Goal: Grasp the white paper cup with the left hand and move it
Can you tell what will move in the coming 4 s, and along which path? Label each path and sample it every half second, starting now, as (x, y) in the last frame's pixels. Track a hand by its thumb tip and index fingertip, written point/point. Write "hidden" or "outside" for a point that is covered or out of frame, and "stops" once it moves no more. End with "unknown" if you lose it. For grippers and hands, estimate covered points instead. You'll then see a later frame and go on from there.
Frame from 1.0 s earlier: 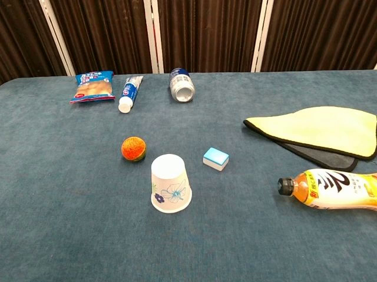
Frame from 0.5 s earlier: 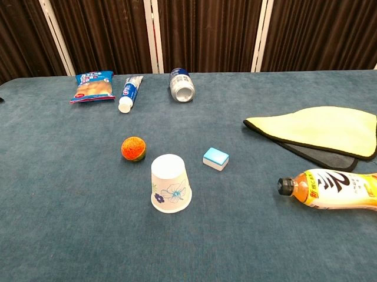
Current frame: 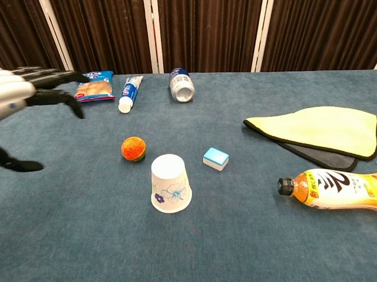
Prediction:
white paper cup with flower print: (171, 183) (171, 183) (171, 183) (173, 183) (180, 167) (199, 138) (215, 144) (214, 150) (214, 150)
left robot hand: (42, 167)/(82, 117) (136, 190)/(170, 149) (154, 193)/(190, 152) (165, 191)/(189, 166) (174, 174)/(196, 150) (193, 144)/(212, 119) (209, 149)/(229, 126) (200, 153)/(233, 106) (166, 169)/(215, 108)

